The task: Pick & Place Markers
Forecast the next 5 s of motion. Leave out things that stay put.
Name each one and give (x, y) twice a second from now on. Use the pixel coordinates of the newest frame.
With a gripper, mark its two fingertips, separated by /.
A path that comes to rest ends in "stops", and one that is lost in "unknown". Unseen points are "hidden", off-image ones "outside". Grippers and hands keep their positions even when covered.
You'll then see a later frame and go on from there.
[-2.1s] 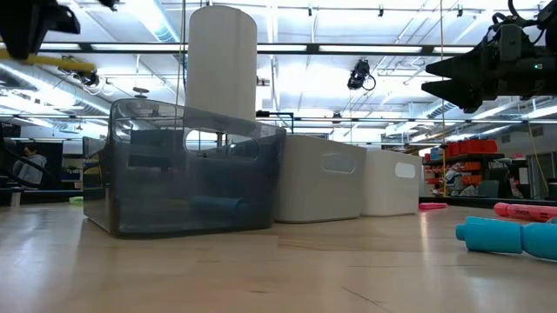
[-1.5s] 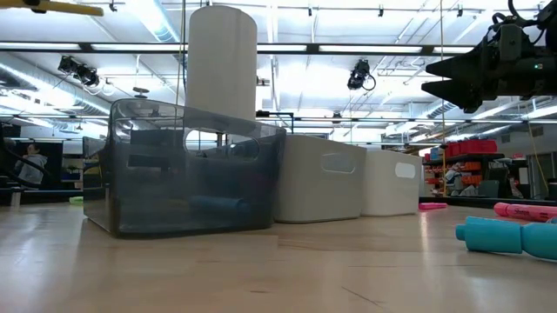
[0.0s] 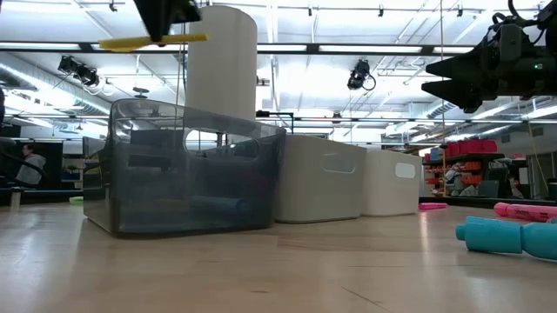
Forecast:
yellow highlighter: (152, 41) (220, 58) (261, 69) (265, 74) hidden hidden hidden hidden hidden hidden hidden
robot's left gripper: (160, 45)/(158, 43) (224, 59)/(222, 58) (264, 72)/(261, 71) (260, 87)/(258, 86) (262, 127)/(259, 127) (264, 162)/(260, 162) (265, 200)/(262, 201) (266, 203)/(260, 204) (266, 202)/(257, 204) (283, 181)/(258, 186) (292, 136)/(271, 136)

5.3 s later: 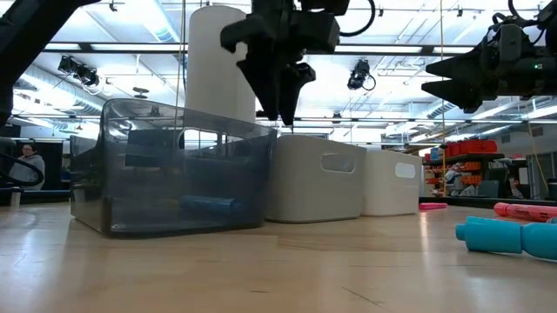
robot's left gripper: (287, 123)/(272, 118) (280, 111)/(279, 102) (277, 96)/(269, 82) (256, 74)/(238, 59) (240, 53)/(218, 38) (223, 72)/(199, 62) (218, 118)/(192, 115) (211, 156)/(184, 156) (211, 176)/(185, 178) (213, 195)/(189, 198) (208, 207)/(184, 209)

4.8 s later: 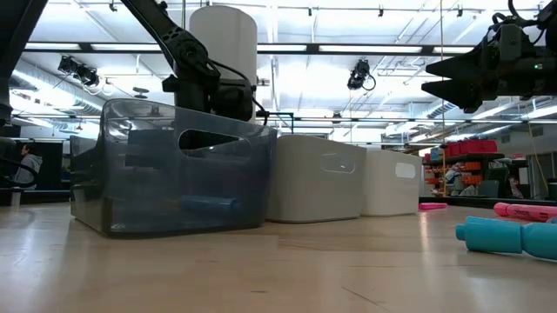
yellow highlighter: hidden hidden hidden hidden hidden hidden (131, 93) (134, 92) (154, 91) (200, 90) (244, 89)
robot's left gripper: (209, 205)/(185, 207) (201, 208)/(184, 209) (190, 208)/(188, 208) (182, 203)/(180, 203) (188, 179)/(185, 179) (183, 137)/(180, 137) (152, 97)/(150, 96) (143, 88)/(140, 87) (172, 87)/(169, 87) (217, 86)/(215, 86) (258, 85)/(256, 85)

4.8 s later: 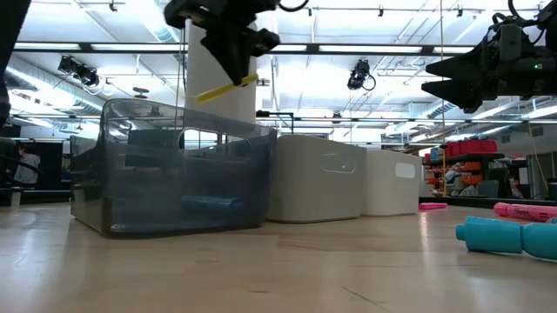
yellow highlighter: (226, 89) (265, 89) (265, 119) hidden hidden hidden hidden hidden hidden hidden hidden
robot's left gripper: (241, 83)/(239, 82) (281, 83)/(280, 83) (283, 112)/(281, 112) (293, 140)/(291, 140) (298, 175)/(296, 176) (304, 196)/(301, 197) (310, 196)/(289, 198) (311, 195)/(286, 198) (306, 160)/(285, 161) (290, 123)/(283, 118) (270, 116)/(278, 108)

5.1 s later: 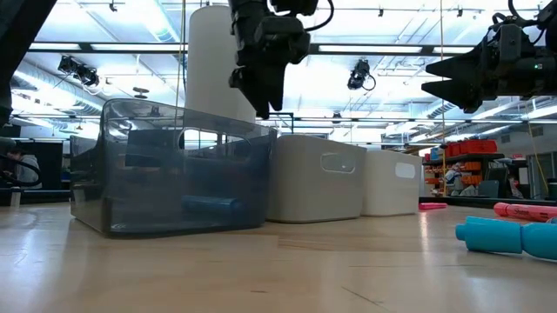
robot's left gripper: (265, 117)/(277, 108) (235, 105)/(249, 100) (199, 93)/(213, 84) (132, 94)/(144, 79) (58, 96)/(66, 75) outside outside outside outside outside outside

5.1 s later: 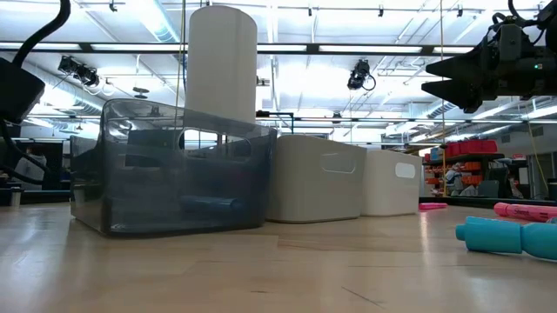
robot's right gripper: (424, 71)/(420, 88) (424, 71)/(420, 88) (424, 71)/(420, 88) (424, 71)/(420, 88) (424, 71)/(420, 88) (424, 70)/(420, 87) (424, 67)/(420, 91) (434, 20)/(424, 53) outside outside outside

